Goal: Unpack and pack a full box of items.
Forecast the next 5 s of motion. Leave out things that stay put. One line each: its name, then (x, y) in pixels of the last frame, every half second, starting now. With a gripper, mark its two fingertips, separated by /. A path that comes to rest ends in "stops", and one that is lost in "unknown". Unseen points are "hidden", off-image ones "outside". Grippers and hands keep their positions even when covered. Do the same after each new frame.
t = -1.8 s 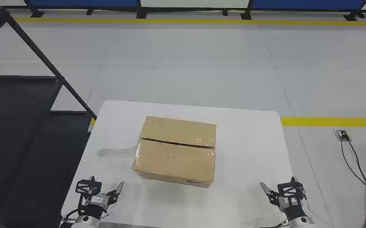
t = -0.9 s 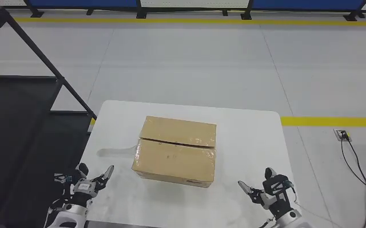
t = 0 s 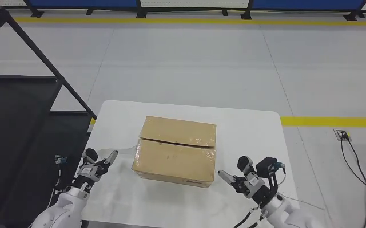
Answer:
robot's left gripper: (91, 150)/(118, 152) (97, 145)/(118, 145) (103, 148)/(124, 149) (110, 147)/(130, 153) (119, 168)/(138, 187) (121, 169)/(140, 187) (122, 169)/(142, 188) (123, 170)/(143, 189) (123, 172)/(144, 190) (122, 172)/(143, 190) (116, 168)/(137, 182)
robot's right gripper: (218, 174)/(241, 158) (213, 159)/(223, 153) (217, 160)/(213, 153) (219, 205)/(206, 181) (206, 210)/(201, 191) (212, 169)/(204, 166) (205, 142)/(202, 157) (206, 116)/(202, 129) (197, 95)/(208, 106) (192, 99)/(205, 112) (193, 96)/(204, 110)

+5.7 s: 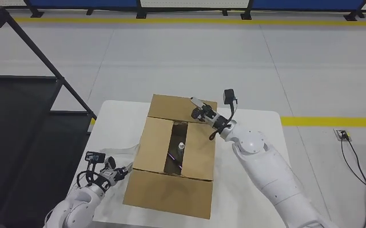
robot's left gripper: (111, 159)/(136, 164) (117, 160)/(142, 166) (107, 161)/(131, 166) (109, 161)/(133, 171) (120, 159)/(146, 176) (118, 151)/(144, 163) (98, 154)/(124, 160) (87, 164)/(114, 164) (89, 164)/(116, 164) (71, 141)/(95, 145) (138, 144)/(155, 154)
robot's right gripper: (192, 98)/(194, 111) (177, 120)/(181, 131) (161, 128)/(175, 137) (163, 121)/(170, 137) (160, 110)/(159, 128) (154, 112)/(149, 128) (165, 113)/(158, 127) (186, 110)/(174, 121) (198, 112)/(183, 121) (217, 115)/(198, 122) (246, 140)/(222, 135)

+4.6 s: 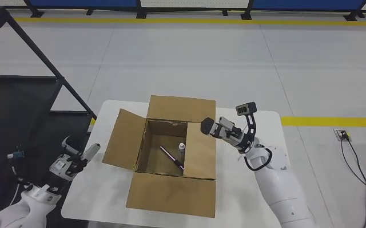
robot's left gripper: (76, 138)/(99, 146) (149, 147)/(167, 154) (158, 153)/(176, 157) (178, 159)/(195, 157) (192, 151)/(206, 149) (214, 147)/(231, 149) (228, 156)/(250, 156) (231, 150)/(253, 149) (198, 123)/(211, 122) (116, 130)/(110, 129) (93, 149)/(78, 151)
robot's right gripper: (222, 119)/(201, 123) (252, 144)/(228, 138) (255, 146)/(233, 141) (268, 146)/(243, 140) (275, 148)/(247, 142) (295, 145)/(264, 138) (314, 153)/(281, 144) (314, 150)/(281, 141) (267, 137)/(252, 127) (213, 137)/(215, 128) (178, 152)/(196, 134)

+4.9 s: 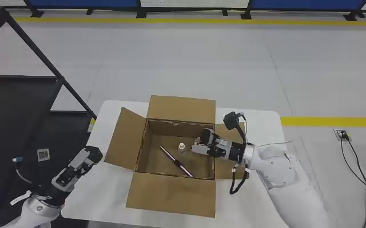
small clear bottle with white cap: (182, 150) hidden (182, 150) (203, 146) (237, 140) (266, 137) (270, 147) (271, 149) hidden (271, 149) (271, 149)
robot's left gripper: (97, 149)/(84, 152) (94, 150)/(75, 151) stops
robot's right gripper: (191, 149)/(202, 134) (167, 158)/(191, 137) (171, 154)/(187, 141) (174, 139)/(179, 135) (231, 116)/(239, 115) (269, 129)/(277, 130) (272, 141)/(278, 142) (261, 138)/(286, 143) (223, 125)/(261, 119) (175, 156)/(202, 134) (180, 152)/(206, 135)

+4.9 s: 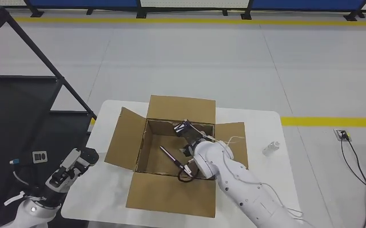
cardboard box: (176, 152) (176, 152) (178, 151) (169, 155) (161, 160) stops
round metal part: hidden hidden hidden hidden hidden hidden (180, 152) (173, 146) (209, 135) (257, 156) (266, 168)
metal rod with black band: (176, 161) (176, 161) (178, 161) (169, 166) (164, 171) stops
robot's right gripper: (179, 152)/(205, 135) (182, 151)/(208, 137) (181, 152)/(207, 139) (169, 158)/(194, 143) (167, 162)/(192, 146) (167, 161)/(191, 144) (170, 160)/(189, 146) (166, 151)/(175, 144) (197, 135)/(210, 129) (254, 156)/(268, 156) (259, 169)/(271, 170)

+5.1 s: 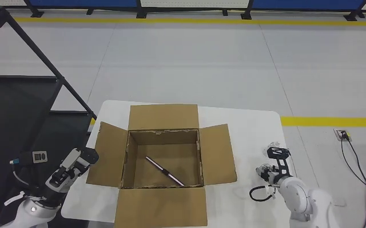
metal rod with black band: (165, 172) (165, 172) (165, 172) (165, 172) hidden hidden hidden hidden (155, 152) (182, 148) (227, 140)
robot's left gripper: (94, 150)/(75, 151) (94, 150)/(75, 151) (94, 150)/(75, 151) (71, 153)/(45, 154) (65, 158)/(35, 161) stops
robot's right gripper: (258, 169)/(270, 170) (254, 164)/(276, 166) (234, 149)/(263, 143) (160, 174)/(180, 147) (156, 175)/(167, 157) (159, 177)/(168, 163) (162, 178)/(169, 167) (164, 171)/(164, 170) (155, 158)/(155, 157) (159, 146)/(159, 145) (221, 134)/(222, 133)

